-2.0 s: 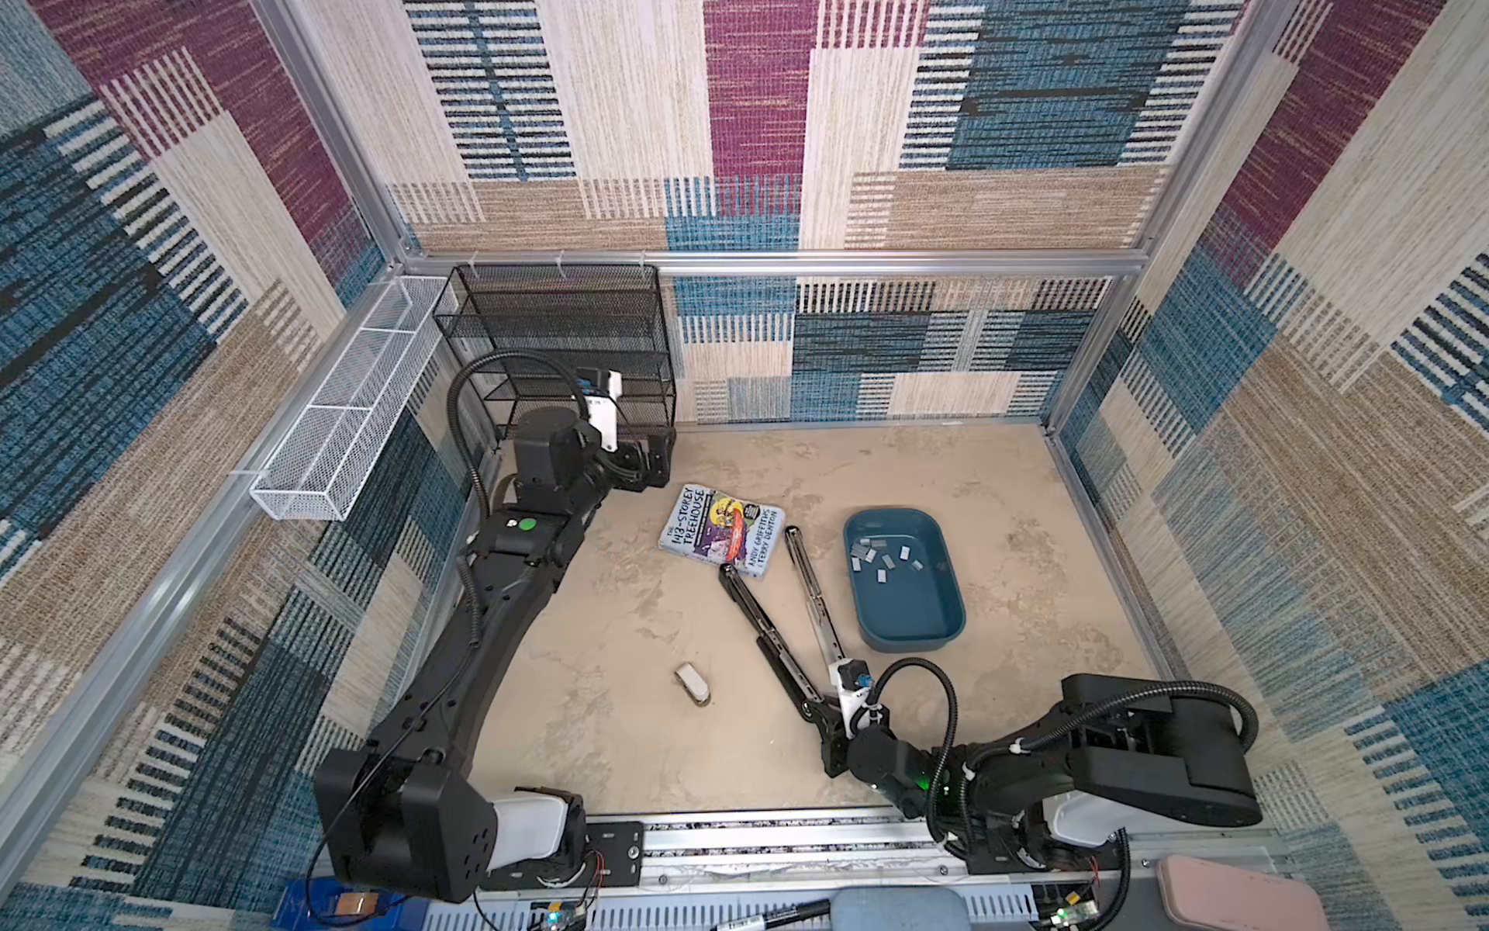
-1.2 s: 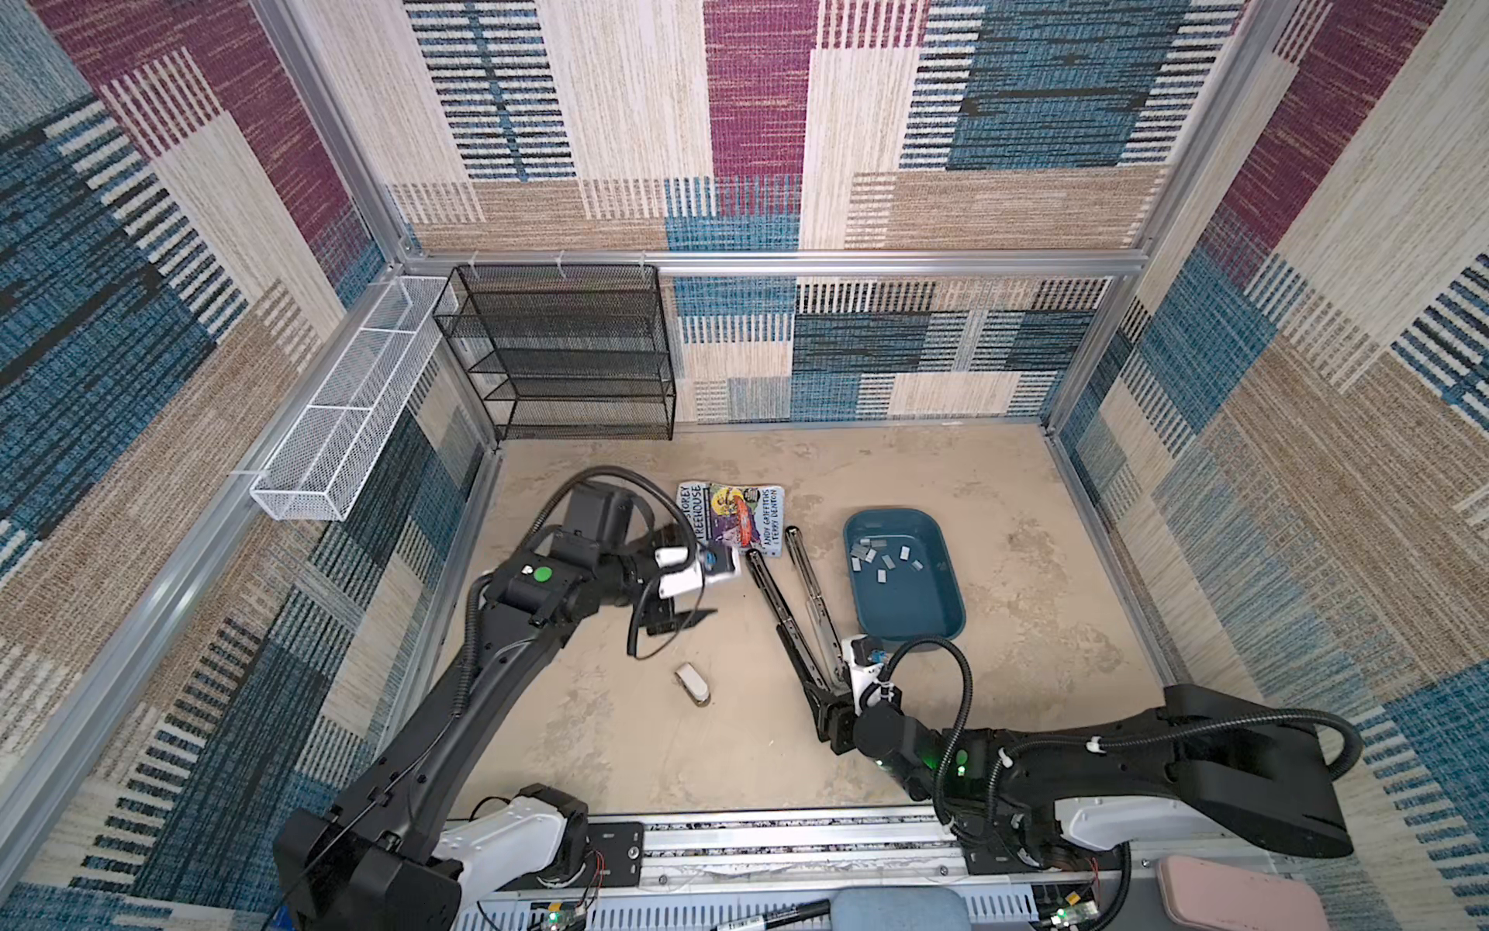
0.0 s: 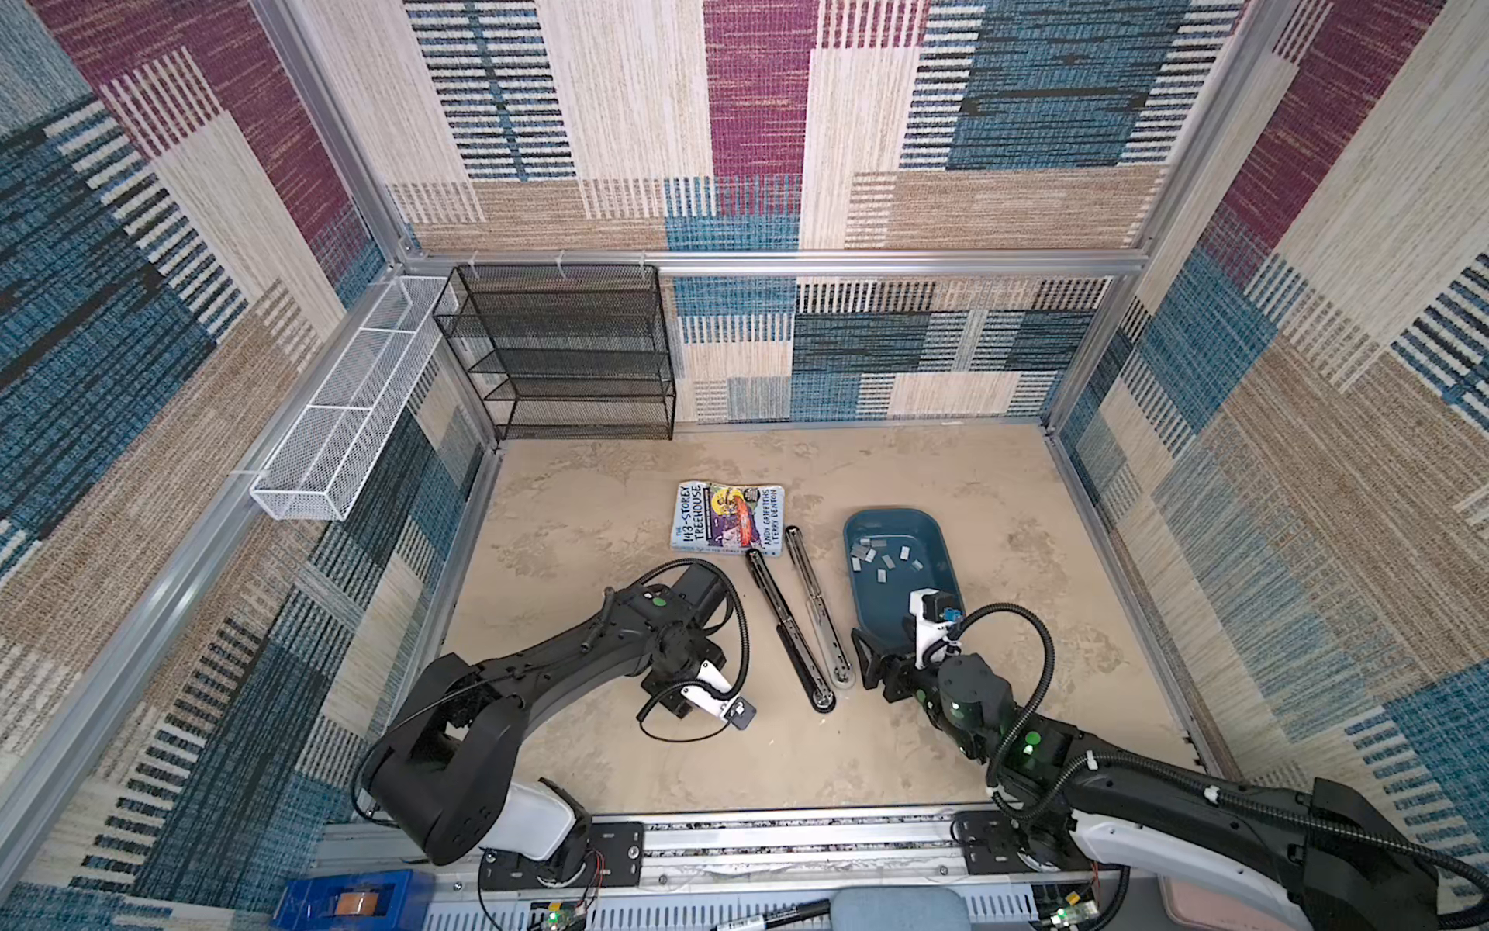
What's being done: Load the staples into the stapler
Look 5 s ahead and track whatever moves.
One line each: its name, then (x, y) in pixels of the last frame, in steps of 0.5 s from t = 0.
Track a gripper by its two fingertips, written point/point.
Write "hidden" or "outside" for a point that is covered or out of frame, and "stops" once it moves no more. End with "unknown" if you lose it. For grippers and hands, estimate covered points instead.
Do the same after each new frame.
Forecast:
small white stapler: hidden hidden hidden hidden hidden hidden hidden (786, 621) (785, 616) (769, 620) (734, 628)
robot's left gripper: (712, 679)/(689, 708) (701, 684)/(694, 692) (746, 632)/(739, 648) (773, 617)/(768, 633) (779, 620)/(773, 636) (777, 619)/(771, 636) (775, 618)/(771, 634) (780, 608)/(779, 626) (763, 542)/(776, 581) (748, 519)/(766, 553) (651, 424)/(727, 450)
robot's right gripper: (854, 632)/(901, 621) (850, 633)/(895, 621) (831, 639)/(865, 626) (819, 646)/(832, 634) (791, 637)/(803, 628) (785, 634)/(791, 630) (790, 633)/(792, 632) (804, 628)/(806, 627) (811, 631)/(812, 630) (810, 639)/(811, 638) (766, 649)/(768, 649)

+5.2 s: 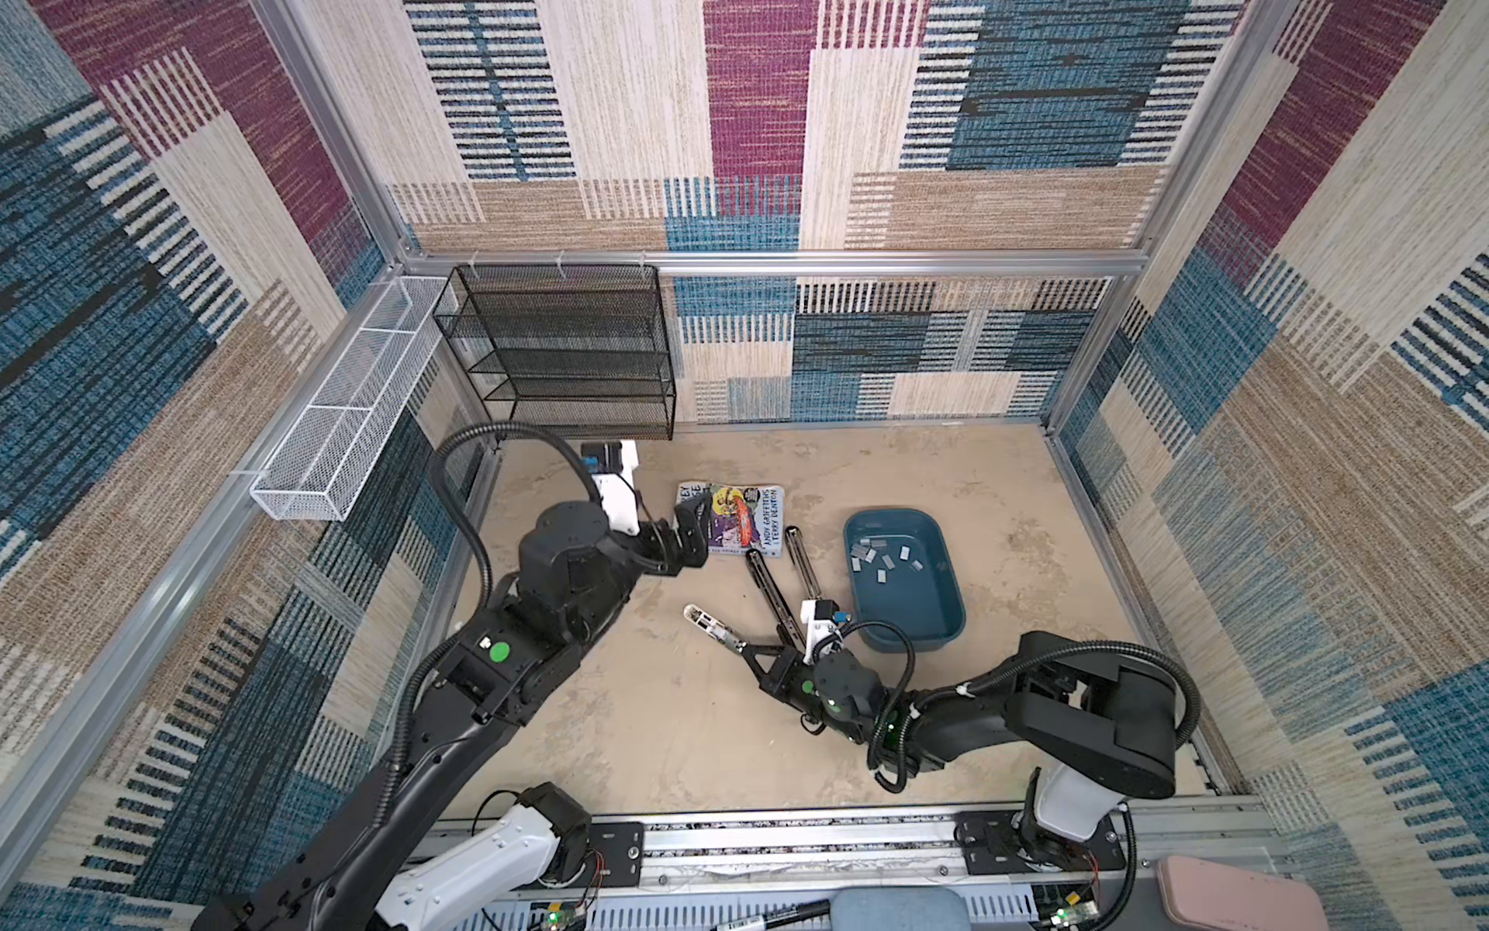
robot's left gripper: (643, 493)/(712, 495) (625, 646)/(682, 622) (668, 646)/(719, 625) (689, 623)/(740, 608) (645, 570)/(701, 560) (622, 539)/(681, 535) (621, 536)/(681, 533) (616, 546)/(675, 545) (598, 563)/(659, 558) (594, 575)/(656, 569) (600, 577)/(661, 571)
robot's right gripper: (745, 650)/(746, 651) (753, 657)/(755, 659) (758, 662)/(766, 670) (748, 656)/(764, 670) (779, 528)/(795, 534) (862, 508)/(881, 511) (898, 536)/(918, 540) stops

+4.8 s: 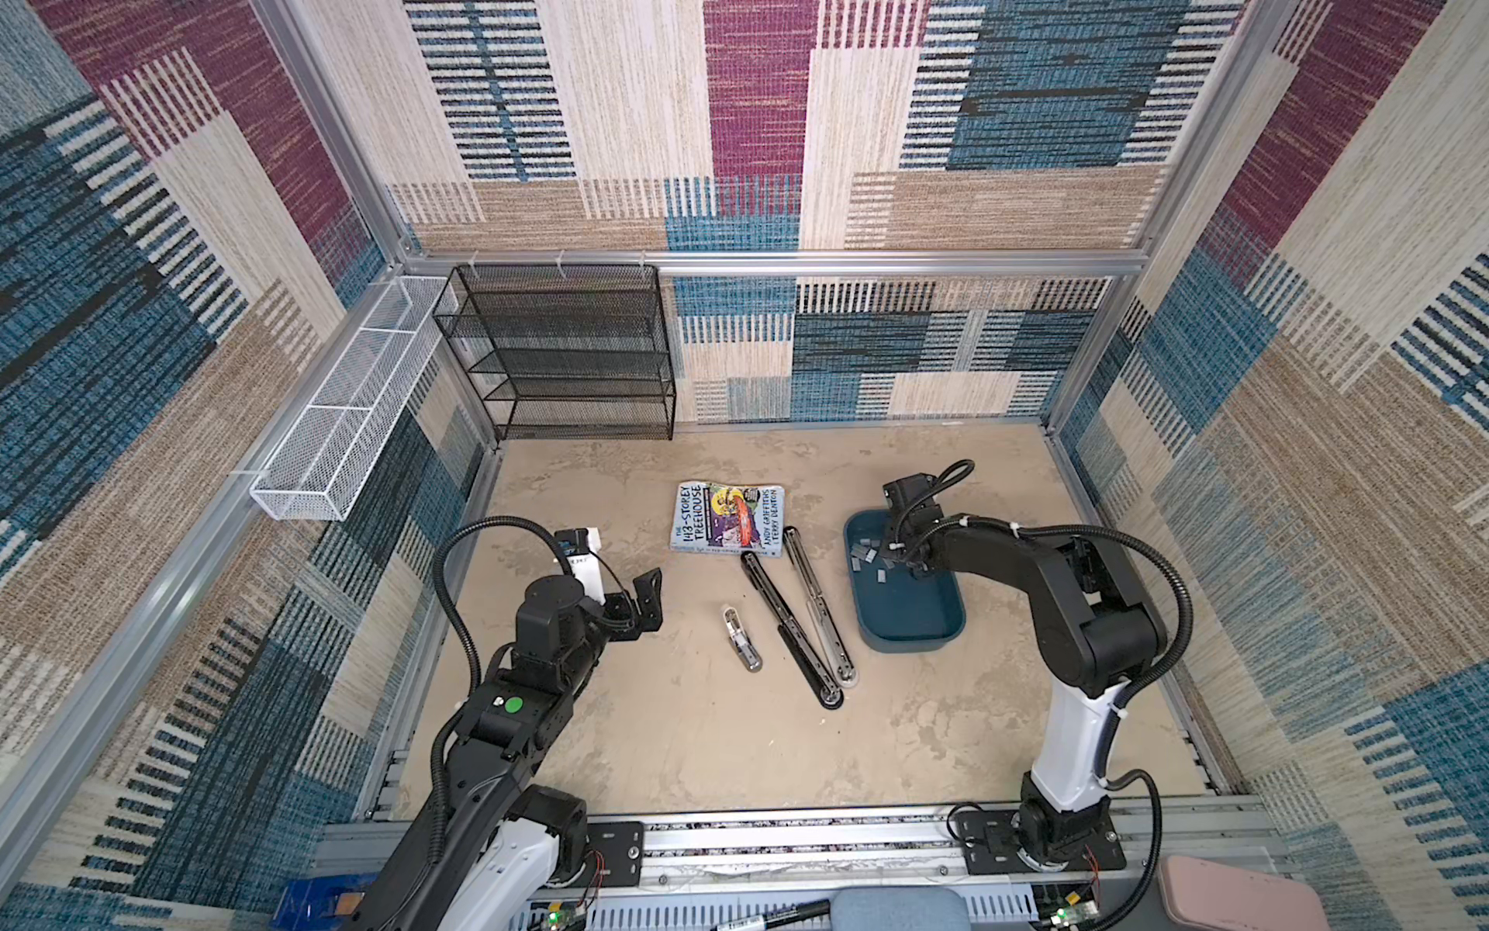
robot's left gripper: (597, 578)/(658, 572) (612, 583)/(670, 577) (606, 625)/(658, 605) (596, 664)/(646, 643) (591, 675)/(643, 653) (605, 658)/(657, 642) stops
robot's right gripper: (902, 543)/(908, 544) (902, 532)/(908, 534) (831, 559)/(837, 558) (753, 631)/(759, 629) (745, 628)/(751, 626) (721, 635)/(727, 631) (741, 638)/(742, 637) (716, 652)/(739, 641) (686, 691)/(710, 667) (688, 701)/(707, 678) (696, 716)/(708, 702)

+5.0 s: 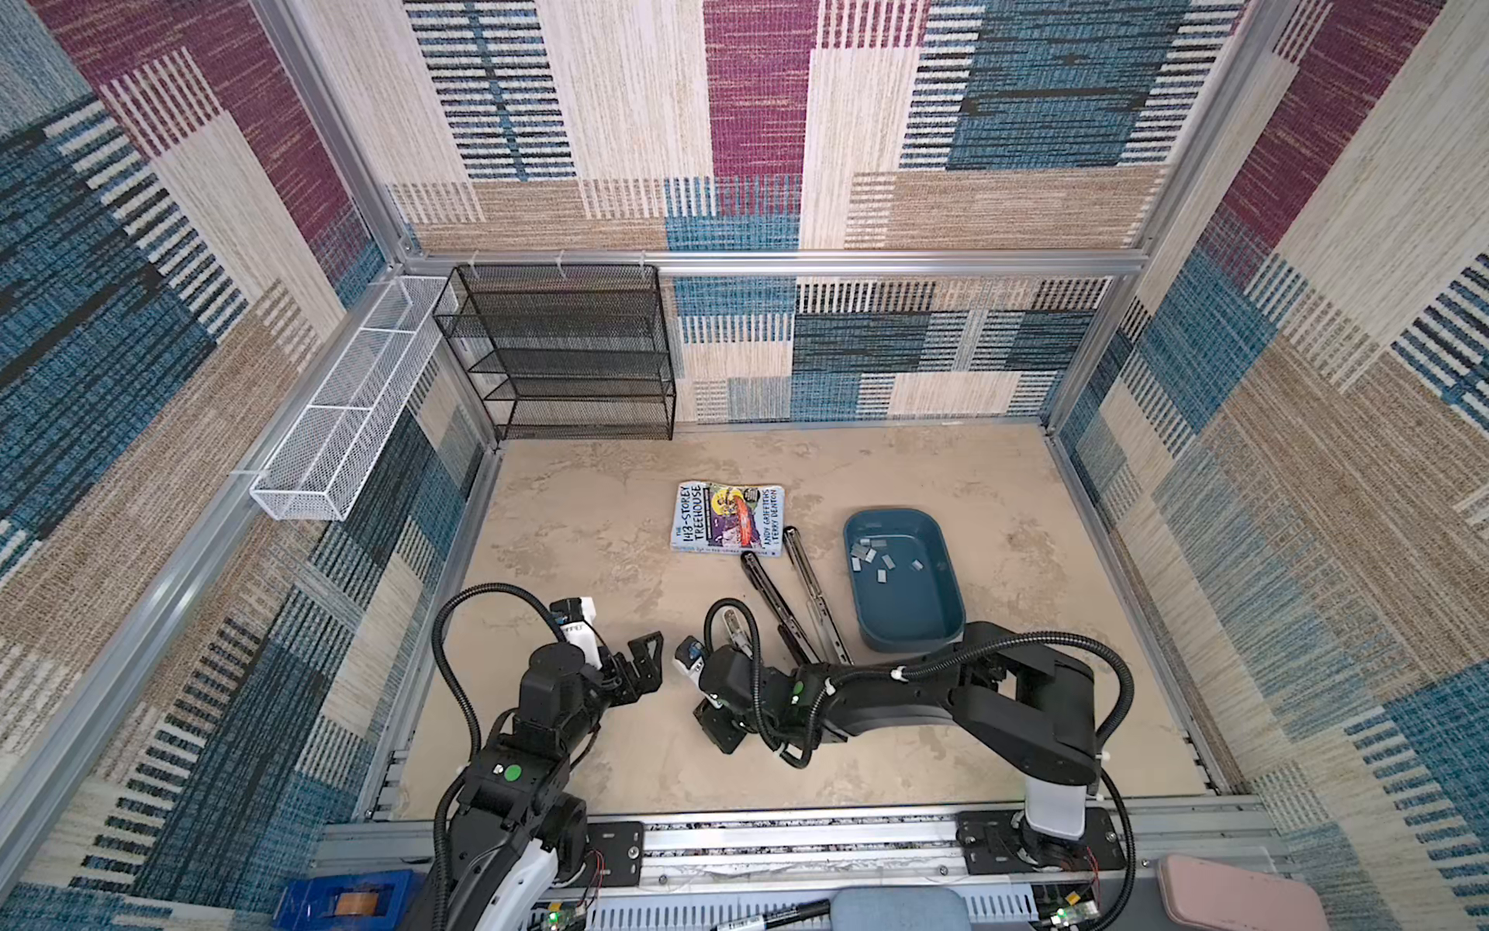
robot's right gripper: (696, 716)/(708, 702) (693, 706)/(704, 693) (696, 704)/(705, 694) (697, 707)/(709, 694) (700, 708)/(707, 700) (704, 697)/(710, 691) (736, 639)/(743, 634) (738, 634)/(744, 630) (741, 638)/(747, 634) stops

